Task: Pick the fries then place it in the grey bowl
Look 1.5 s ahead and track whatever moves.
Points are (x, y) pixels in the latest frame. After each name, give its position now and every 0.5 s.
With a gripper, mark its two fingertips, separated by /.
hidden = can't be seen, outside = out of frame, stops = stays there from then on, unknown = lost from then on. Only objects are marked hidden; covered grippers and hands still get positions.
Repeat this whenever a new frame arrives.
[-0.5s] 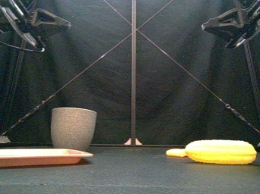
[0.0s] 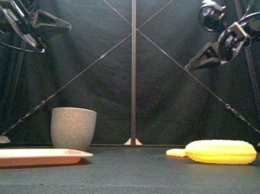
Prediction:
left gripper: (71, 26)/(70, 28) (71, 28)/(70, 31) (72, 31)/(71, 33) (72, 36)/(71, 38)
right gripper: (185, 68)/(186, 70) (181, 83)/(181, 94) (181, 111)/(183, 112) (186, 135)/(172, 132)

